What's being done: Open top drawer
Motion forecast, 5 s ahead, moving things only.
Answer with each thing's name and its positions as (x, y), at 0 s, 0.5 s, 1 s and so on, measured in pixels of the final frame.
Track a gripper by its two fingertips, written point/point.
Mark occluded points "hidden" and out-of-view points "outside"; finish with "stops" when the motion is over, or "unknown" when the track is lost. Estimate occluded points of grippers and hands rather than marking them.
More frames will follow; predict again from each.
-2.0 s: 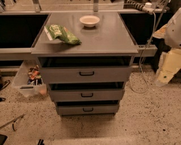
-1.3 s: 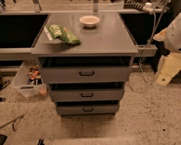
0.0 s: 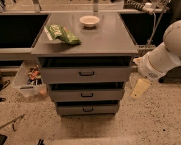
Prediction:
robot gripper with yellow fingers: (133, 60)/(132, 99) (127, 60)/(126, 98) (116, 61)/(117, 97) (110, 62)/(113, 98) (105, 62)/(109, 97) (104, 65)/(107, 97) (103, 68)/(105, 98) (103, 66)/(104, 96) (101, 64)/(102, 93) (100, 63)/(100, 91) (98, 63)/(98, 91)

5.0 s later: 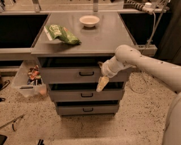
gray drawer with black handle: (86, 70) (86, 71) (86, 71) (86, 72) (86, 72) (86, 74) (86, 75) (86, 75) (86, 77) (86, 78) (86, 80)
robot gripper with yellow fingers: (98, 63)/(98, 91) (98, 64)/(99, 92) (99, 65)/(99, 93) (99, 66)/(99, 94) (99, 66)/(99, 95) (99, 70)/(100, 99) (99, 71)/(100, 100) (98, 72)/(100, 101) (99, 75)/(101, 106) (99, 77)/(101, 108) (100, 79)/(101, 112)

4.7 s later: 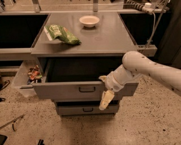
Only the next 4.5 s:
gray drawer with black handle: (86, 79) (86, 80) (86, 82) (86, 86) (86, 88) (86, 91) (86, 93) (86, 94) (86, 96) (86, 97)
robot gripper with yellow fingers: (99, 78)/(101, 109) (100, 80)/(102, 113) (100, 83)/(102, 117) (102, 90)/(103, 126) (102, 95)/(103, 133) (101, 100)/(102, 141) (102, 104)/(103, 144) (102, 107)/(104, 144) (102, 109)/(104, 144) (102, 112)/(104, 144)

